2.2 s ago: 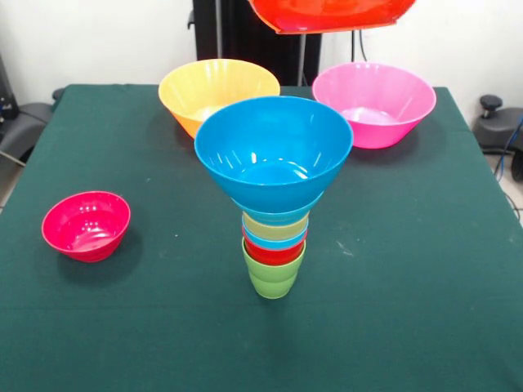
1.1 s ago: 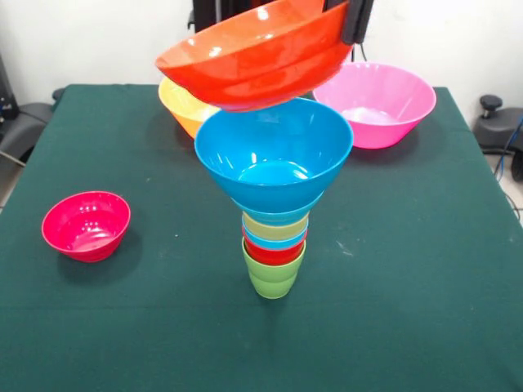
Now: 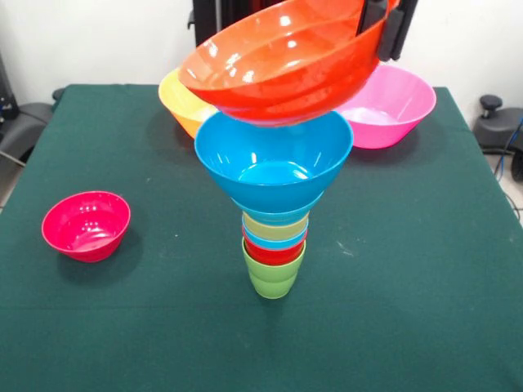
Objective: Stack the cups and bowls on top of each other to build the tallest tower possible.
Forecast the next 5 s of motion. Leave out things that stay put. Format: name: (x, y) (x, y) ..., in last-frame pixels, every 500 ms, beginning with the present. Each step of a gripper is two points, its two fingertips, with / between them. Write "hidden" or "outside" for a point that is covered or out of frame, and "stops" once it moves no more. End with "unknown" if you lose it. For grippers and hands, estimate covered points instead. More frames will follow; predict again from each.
orange bowl: (284, 59) (289, 110) (265, 137) (248, 138) (263, 117) (299, 85) (322, 57) (305, 57) (288, 65) (286, 70) (285, 76)
gripper: (377, 56)/(377, 56) (380, 121)/(380, 121) (352, 166)/(352, 166) (331, 167)/(331, 167) (333, 153)/(333, 153) (388, 108)/(388, 108) (416, 72)/(416, 72) (384, 79)/(384, 79) (362, 90)/(362, 90) (362, 92)/(362, 92) (361, 97)/(361, 97)

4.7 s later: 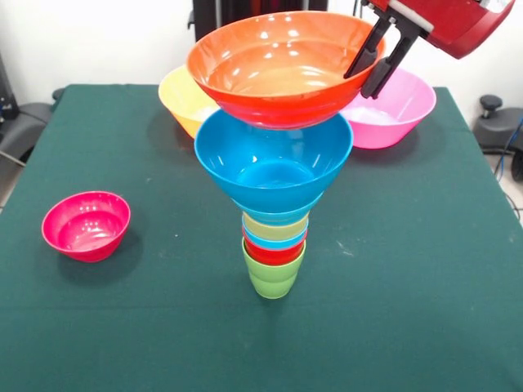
orange bowl: (286, 70) (285, 80) (284, 88) (284, 91) (284, 91) (284, 92) (281, 98) (273, 109) (262, 113) (259, 114) (256, 117)
gripper: (361, 93)/(361, 93) (361, 100)/(361, 100) (363, 108)/(363, 108) (363, 111)/(363, 111) (363, 111)/(363, 111) (363, 112)/(363, 112) (360, 117)/(360, 117) (351, 128)/(351, 128) (336, 134)/(336, 134) (326, 136)/(326, 136) (326, 140)/(326, 140)

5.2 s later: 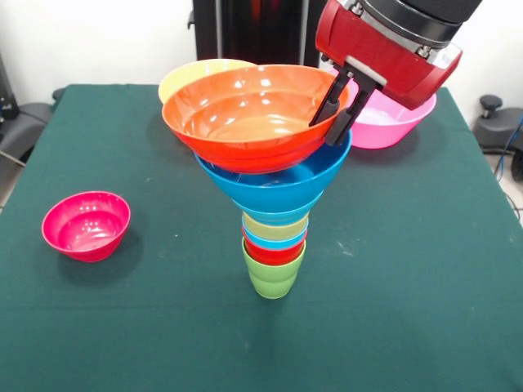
orange bowl: (255, 118) (258, 123) (262, 123) (263, 127) (267, 137) stops
gripper: (326, 141)/(326, 141) (330, 146)/(330, 146) (335, 145)/(335, 145) (336, 145)/(336, 145) (354, 156)/(321, 134) (357, 158)/(318, 132) (359, 158)/(319, 131) (373, 158)/(331, 132) (381, 163)/(338, 137) (383, 168)/(339, 142) (382, 178)/(337, 152)

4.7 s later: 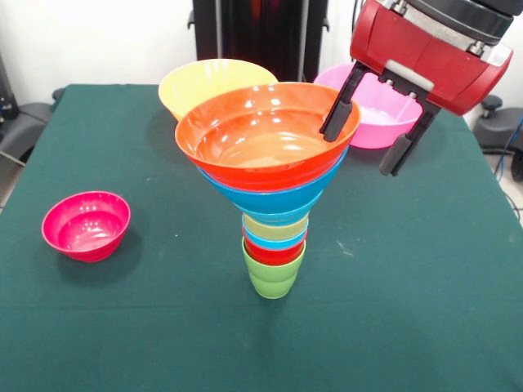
gripper: (382, 171)/(338, 145) (381, 179)/(337, 154) (382, 179)/(337, 153) (379, 184)/(335, 159) (377, 190)/(333, 165) (379, 188)/(335, 163) (391, 161)/(349, 137) (412, 116)/(369, 91) (425, 82)/(381, 56) (448, 46)/(402, 21) (503, 5)/outside

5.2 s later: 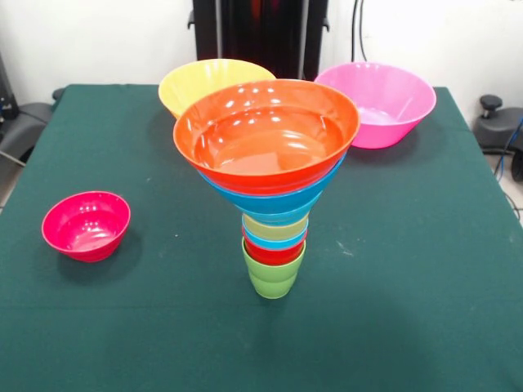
gripper: outside outside (454, 26)/(418, 14) (441, 51)/(407, 40) (432, 84)/(400, 73) (436, 104)/(405, 94) (420, 123)/(393, 112) (407, 132)/(381, 121) (401, 139)/(376, 127) (409, 139)/(383, 128) (411, 140)/(385, 129)

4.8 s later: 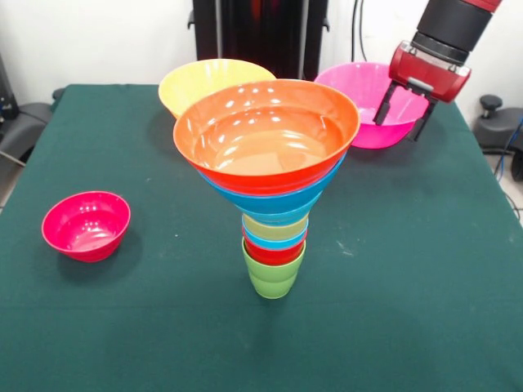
large pink bowl: (374, 105) (374, 105) (374, 105) (374, 105) (373, 104) (371, 101) (358, 100) (354, 100) (343, 95) (363, 57) (392, 45)
gripper: (411, 140)/(385, 128) (410, 140)/(384, 128) (408, 137)/(383, 125) (408, 132)/(384, 120) (409, 138)/(386, 126) (409, 153)/(386, 141) (401, 150)/(393, 145) (396, 146)/(391, 143) (387, 117)/(387, 117) (408, 81)/(408, 81) (438, 59)/(438, 59)

